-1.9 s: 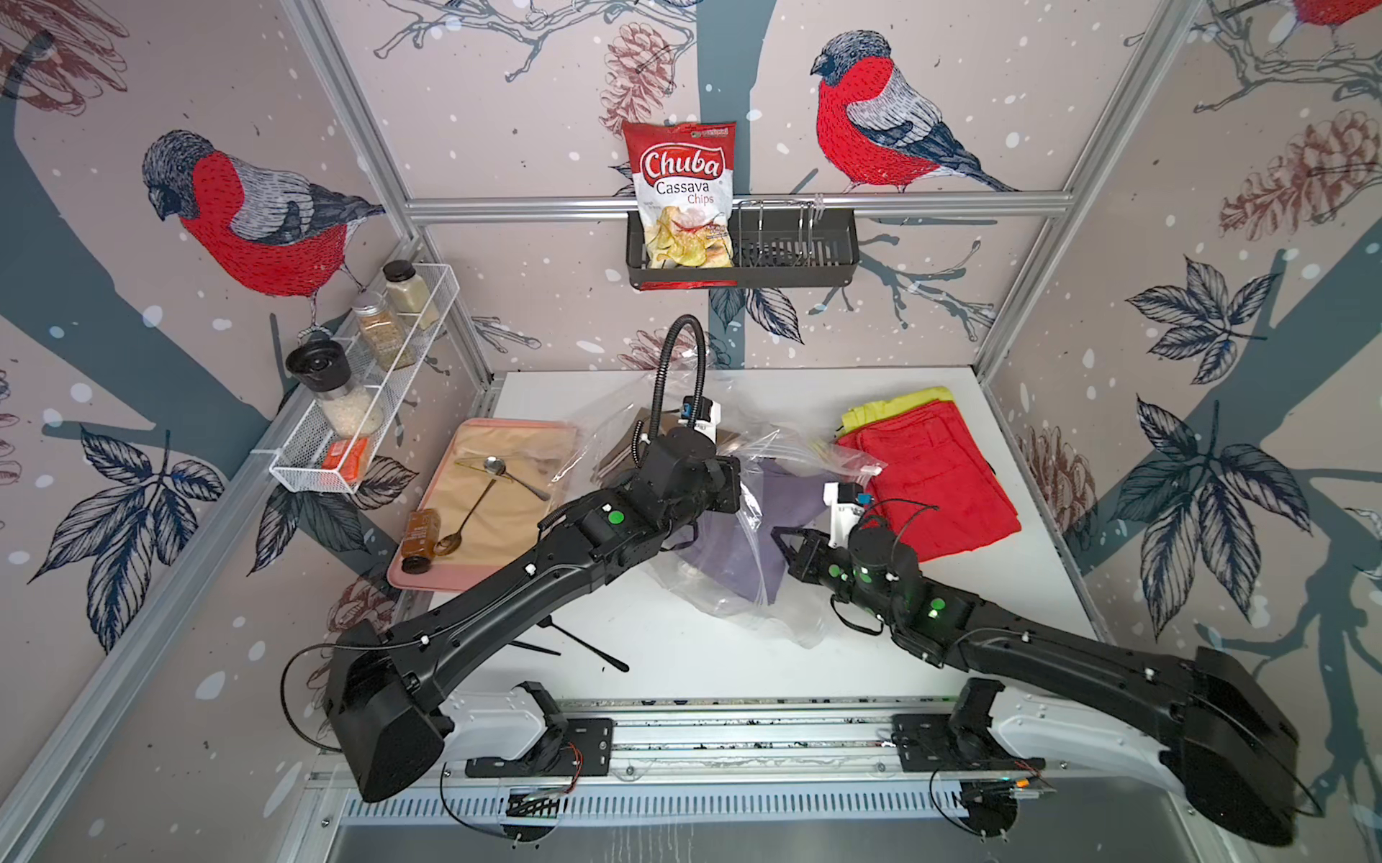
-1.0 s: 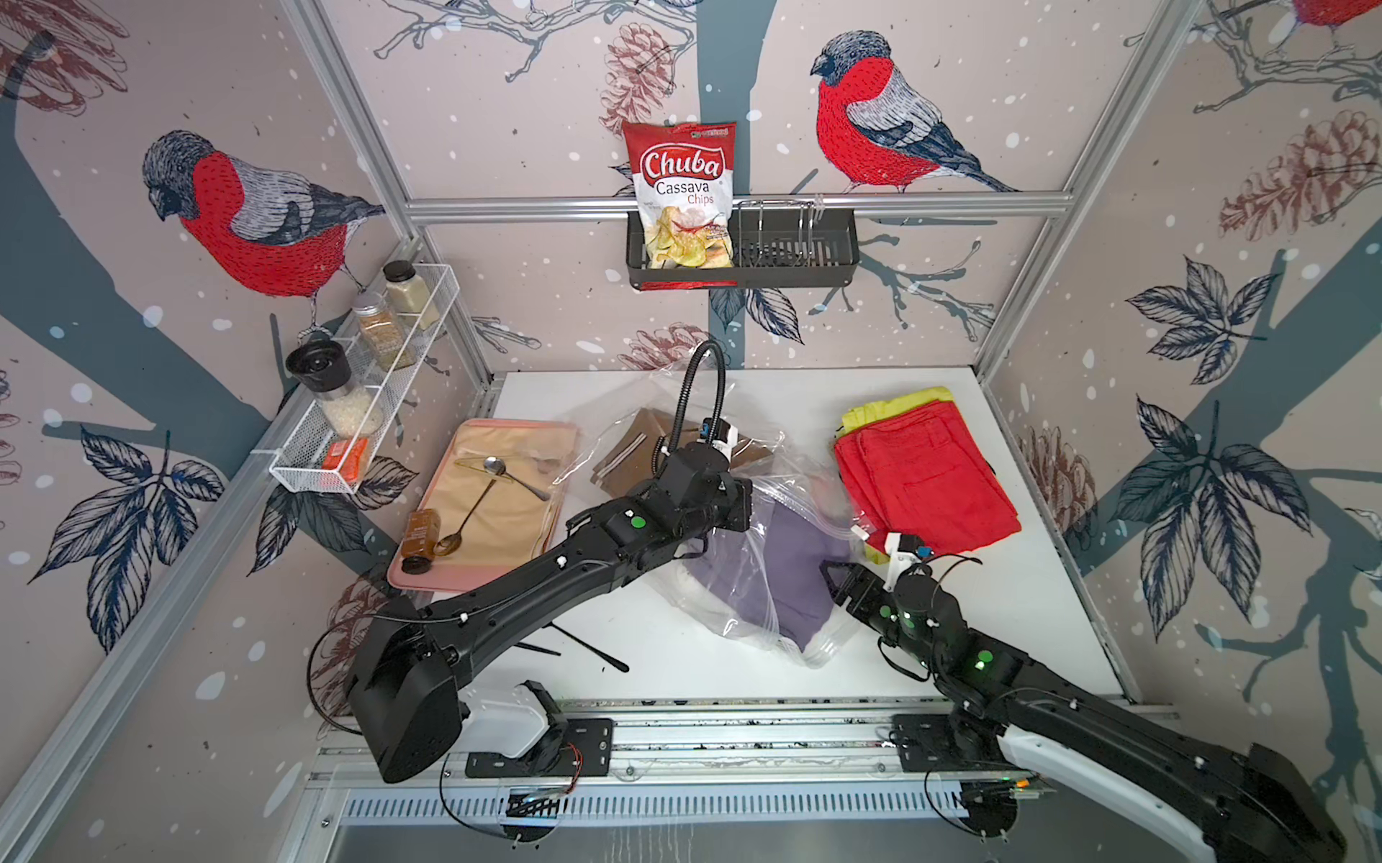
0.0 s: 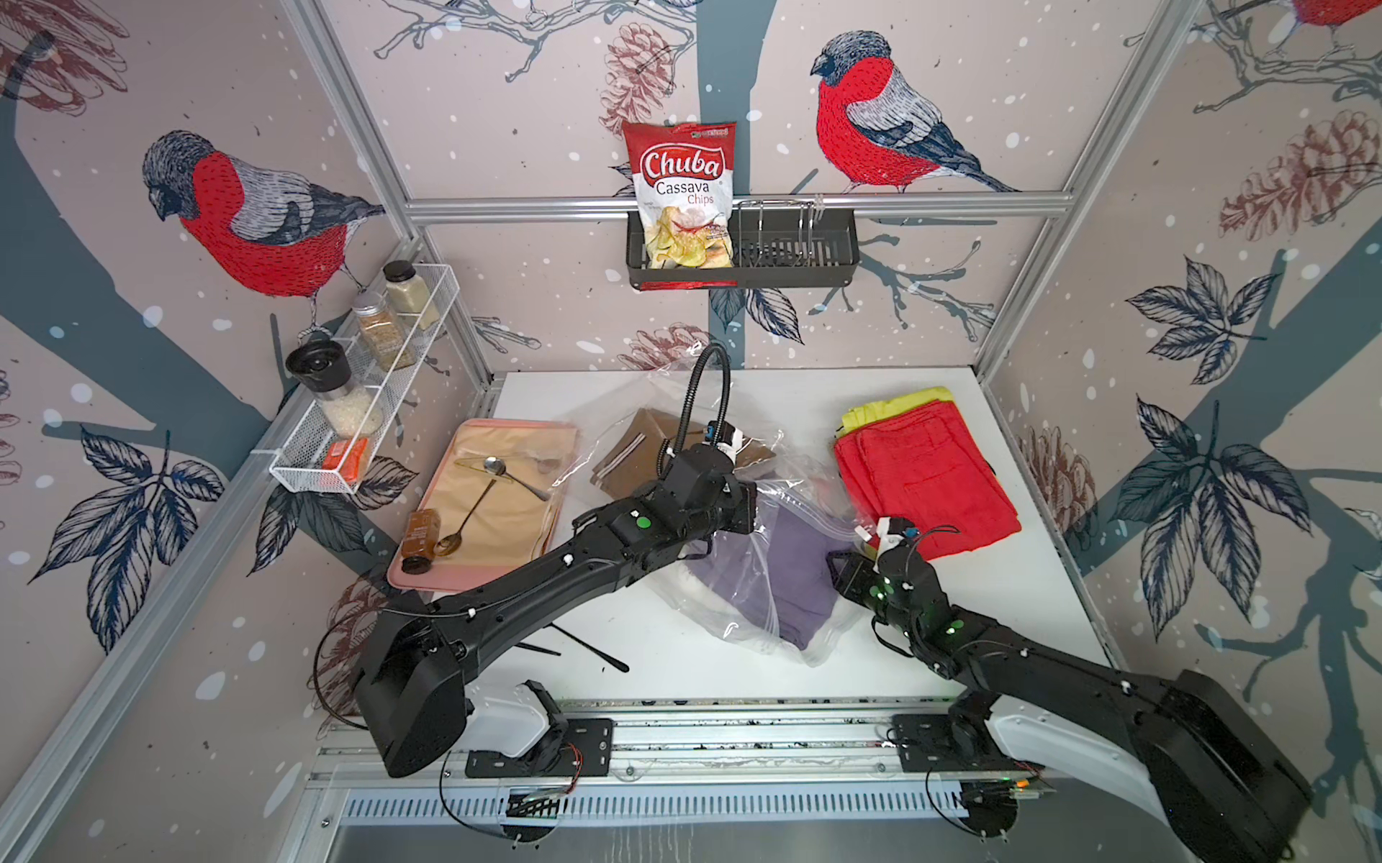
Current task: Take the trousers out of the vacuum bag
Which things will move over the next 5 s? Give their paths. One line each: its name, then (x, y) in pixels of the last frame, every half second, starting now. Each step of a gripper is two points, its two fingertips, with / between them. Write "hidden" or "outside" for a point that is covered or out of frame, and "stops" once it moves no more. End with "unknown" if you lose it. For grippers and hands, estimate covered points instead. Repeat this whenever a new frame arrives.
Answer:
purple folded trousers: (771, 563) (772, 563) (773, 563) (799, 571) (834, 577) (874, 574) (898, 569) (914, 553) (919, 540) (913, 502) (913, 444)
clear plastic vacuum bag: (723, 520) (720, 518) (718, 516) (717, 513) (718, 511) (715, 509) (705, 504) (685, 505) (685, 515) (691, 522) (691, 527)
robot's left gripper: (754, 491)/(755, 492) (756, 494)/(757, 494) (756, 494)/(757, 494) (760, 503)/(761, 503) (768, 509)/(769, 509) (757, 538)/(769, 540) (740, 544)/(752, 545) (693, 543)/(704, 543) (679, 531)/(698, 530) (694, 494)/(738, 495) (764, 506)/(803, 520)
robot's right gripper: (829, 556)/(847, 565) (825, 550)/(843, 558) (827, 543)/(831, 545) (845, 550)/(849, 551) (871, 545)/(876, 547) (907, 531)/(911, 532) (930, 519)/(935, 520) (946, 510)/(951, 511) (939, 504)/(944, 506) (924, 464)/(929, 466) (928, 392)/(934, 394)

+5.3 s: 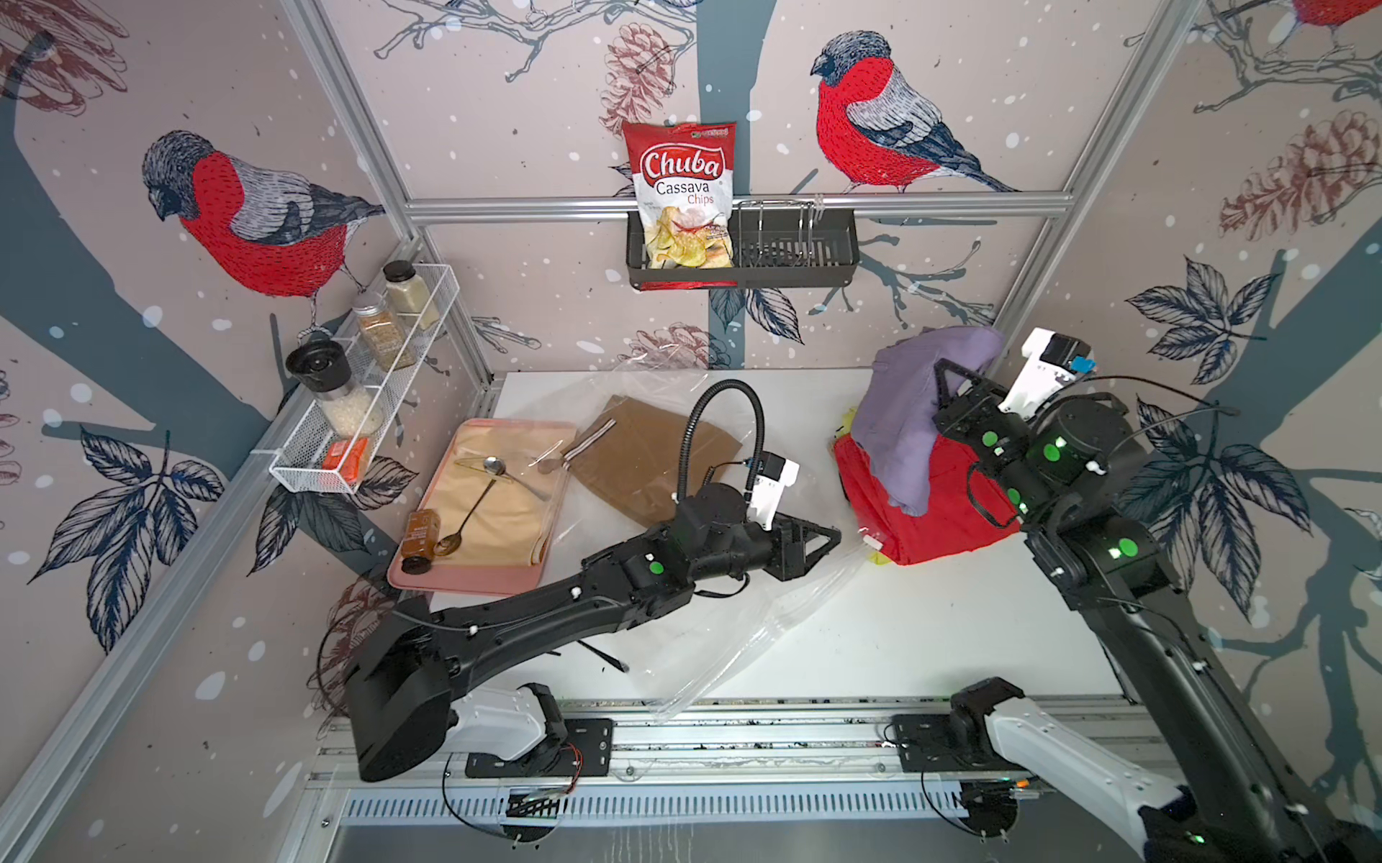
purple folded trousers: (918, 410) (921, 394) (922, 392) (931, 399) (940, 405) (943, 402) (940, 418) (933, 444) (932, 461) stops
robot's left gripper: (822, 531)/(840, 539) (915, 546)/(915, 546) (942, 523)/(942, 523) (926, 482)/(926, 482) (914, 443)/(915, 442) (904, 403)/(905, 403) (891, 419)/(891, 419) (873, 441)/(873, 441) (846, 441)/(846, 440) (849, 425)/(856, 424) (918, 429)/(932, 432)
robot's right gripper: (940, 362)/(945, 365) (951, 345)/(954, 347) (952, 344)/(955, 347) (959, 354)/(961, 356) (980, 370)/(982, 373) (992, 362)/(993, 364) (982, 408)/(983, 410) (983, 450)/(984, 453) (978, 493)/(979, 498) (1014, 489)/(1027, 522) (1036, 453)/(1057, 488)

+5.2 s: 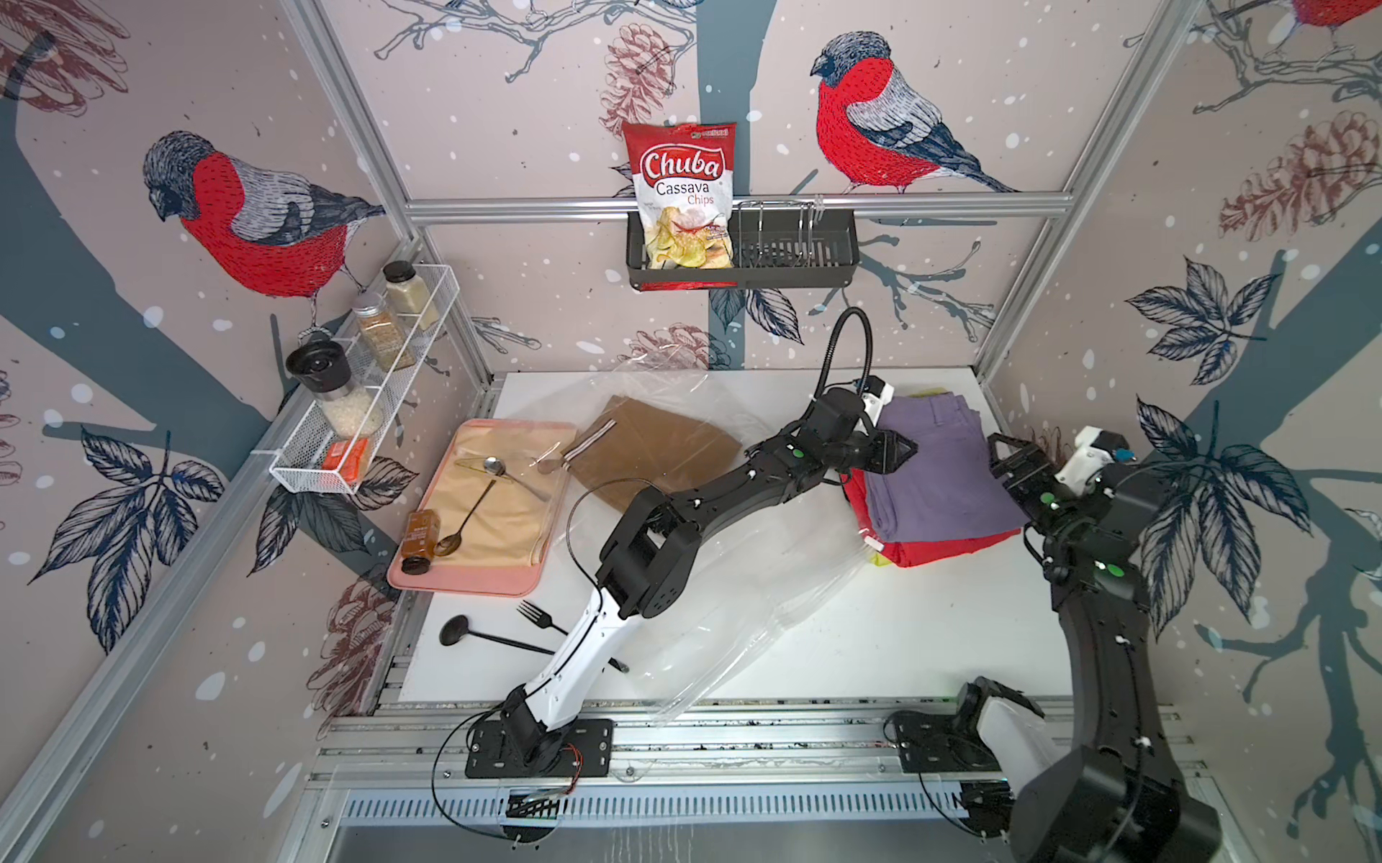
robot's left gripper: (902, 444)/(917, 447) (893, 437)/(907, 439) (890, 436)/(904, 437) (878, 404)/(898, 405) (781, 466)/(826, 482) (752, 545)/(801, 583) (748, 579)/(791, 617) (755, 575)/(763, 580) (771, 547)/(772, 548) (775, 518)/(776, 518) (771, 507)/(772, 507)
robot's right gripper: (991, 436)/(1014, 465) (943, 425)/(966, 451) (941, 422)/(961, 448) (939, 408)/(962, 430) (897, 444)/(922, 457) (856, 525)/(880, 533) (855, 547)/(880, 557) (852, 571)/(872, 577) (834, 585)/(843, 586) (795, 587)/(806, 588) (750, 580)/(762, 582)

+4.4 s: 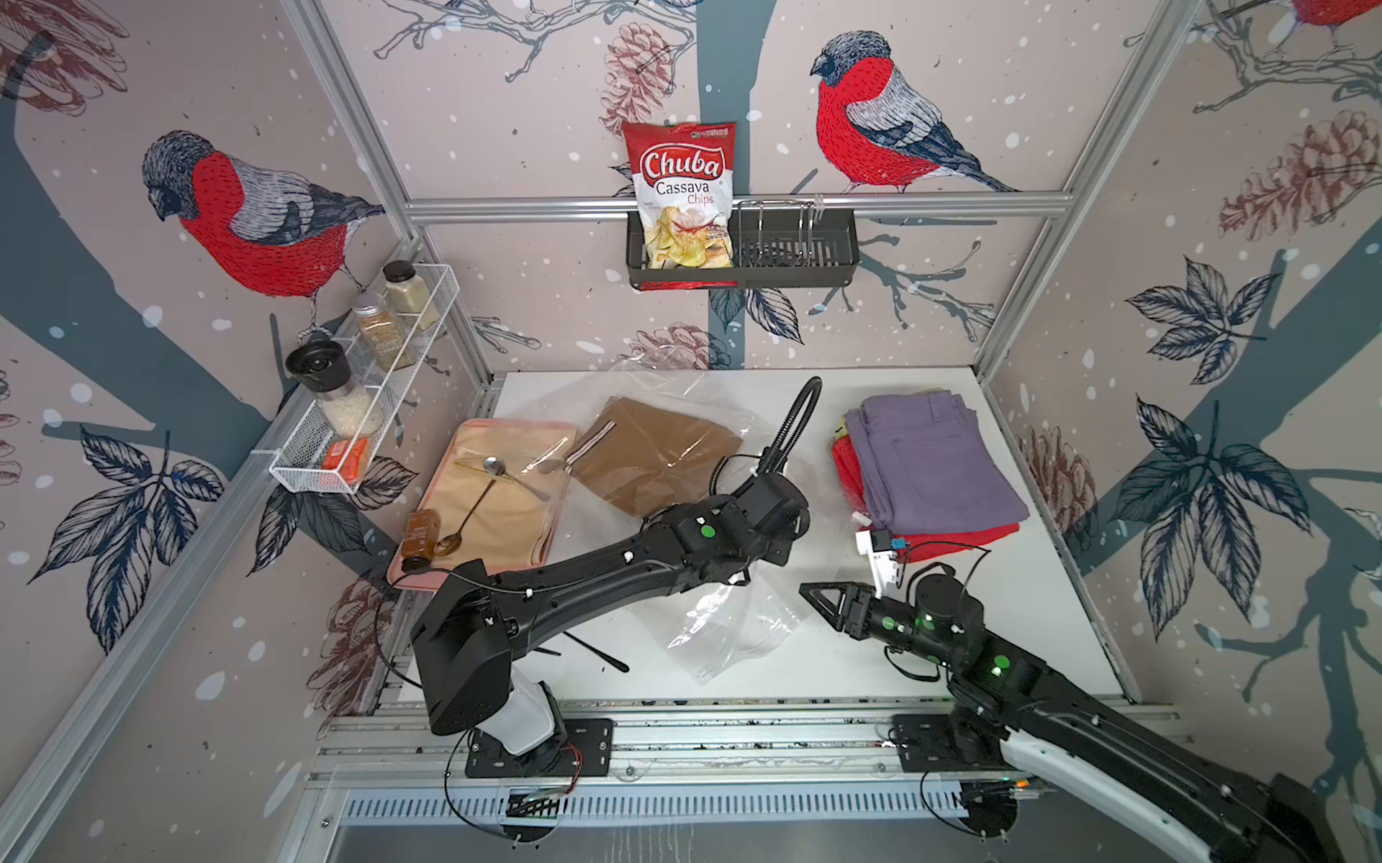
mustard brown folded trousers: (654, 462) (654, 462) (654, 462) (654, 462) (654, 462) (654, 464) (669, 489) (697, 521) (710, 535) stops
robot's left gripper: (774, 520)/(775, 520) (774, 508)/(775, 509) (763, 499)/(764, 500) (753, 494)/(754, 495) (748, 493)/(749, 494) (744, 494)/(746, 495) (736, 491)/(737, 491) (741, 492)/(742, 492) (748, 491)/(749, 491) stops
robot's right gripper: (801, 588)/(812, 589) (760, 585)/(772, 586) (720, 547)/(733, 554) (698, 509)/(710, 521) (688, 502)/(702, 515) (690, 501)/(691, 503) (702, 520)/(704, 521) (732, 560)/(734, 561) (741, 580)/(751, 582) (756, 548)/(777, 559) (750, 539)/(771, 551)

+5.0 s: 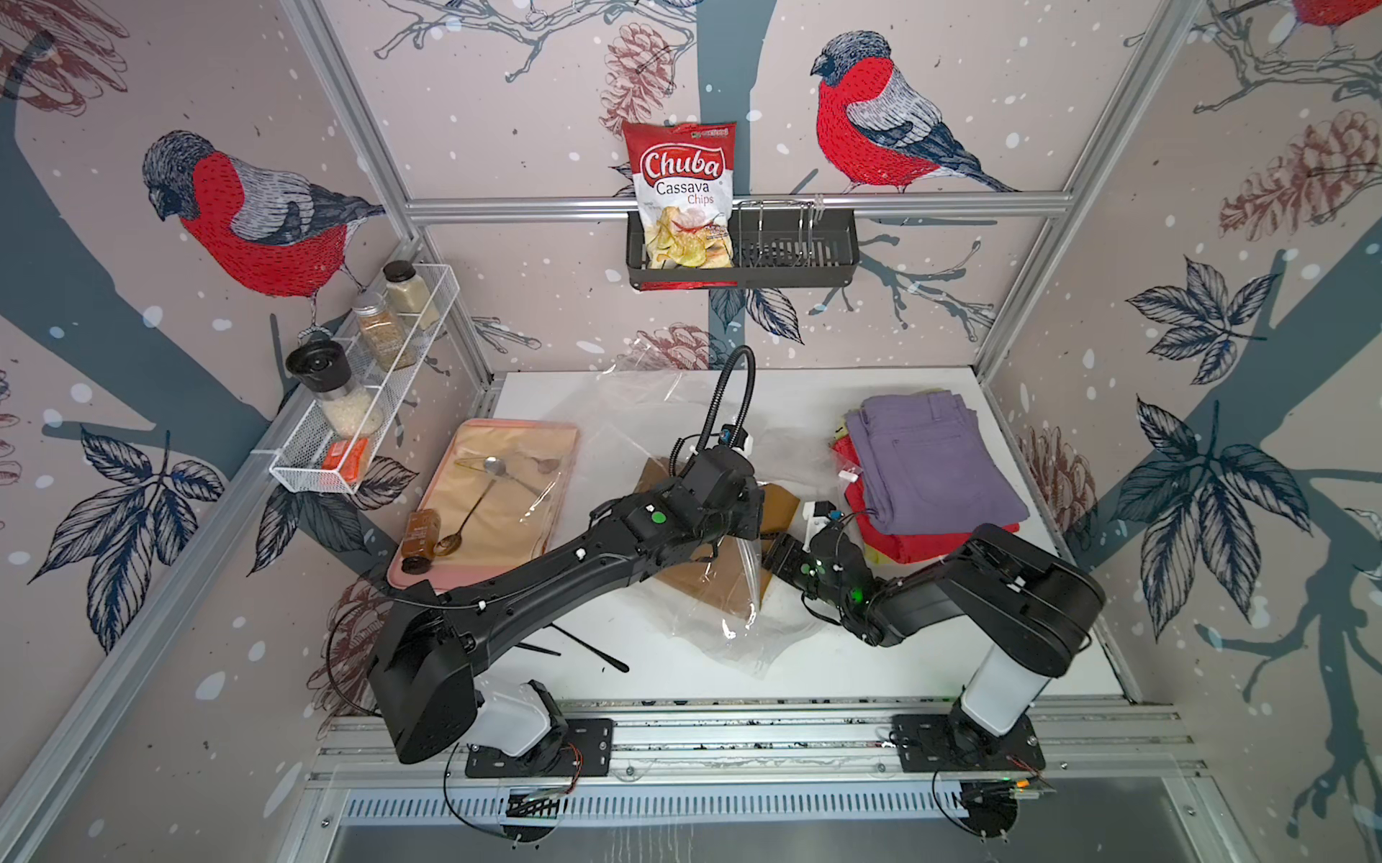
mustard brown folded trousers: (710, 535) (710, 535) (710, 535) (719, 539) (731, 547) (734, 550) (734, 550) (741, 557) (757, 567) (769, 572) (779, 574)
robot's right gripper: (750, 539)/(771, 551) (745, 535)/(760, 545) (748, 533)/(756, 539) (757, 537)/(760, 539) (768, 542)/(772, 544) (768, 546)/(772, 547) (765, 543)/(769, 545) (770, 546)/(774, 547) (788, 555)/(792, 556) (795, 562)/(799, 562) (819, 566)/(824, 566)

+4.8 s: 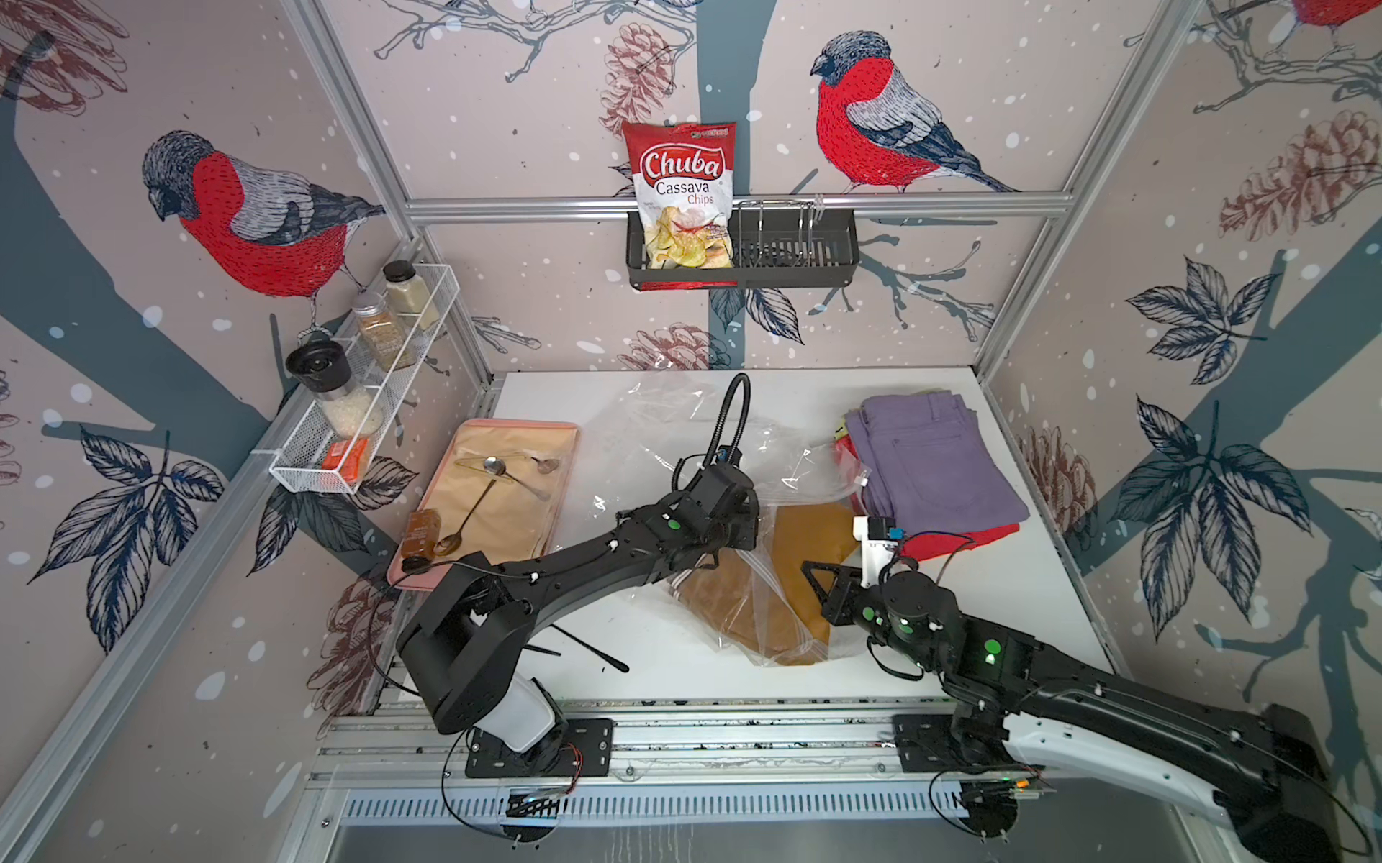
mustard brown folded trousers: (775, 574) (784, 574) (792, 574) (801, 574) (801, 574) (801, 574) (799, 574) (790, 567) (798, 573) (810, 578) (829, 582)
clear plastic vacuum bag: (715, 518) (720, 519) (725, 519) (730, 520) (730, 520) (730, 520) (723, 518) (715, 507) (708, 500) (702, 493) (695, 487)
robot's left gripper: (746, 515)/(747, 515) (739, 529)/(742, 529) (696, 501)/(748, 504) (624, 579)/(675, 567) (620, 617)/(661, 589) (638, 608)/(661, 585) (639, 577)/(640, 576) (635, 526)/(636, 526) (627, 511)/(627, 511) (618, 487)/(619, 487) (607, 467)/(608, 466)
robot's right gripper: (803, 566)/(808, 566) (840, 562)/(845, 563) (836, 564)/(841, 564) (839, 563)/(844, 564) (840, 562)/(844, 562) (839, 562)/(844, 563) (837, 563)/(841, 564) (830, 556)/(835, 557) (830, 558)/(834, 559) (834, 562)/(838, 563) (859, 568)/(862, 568)

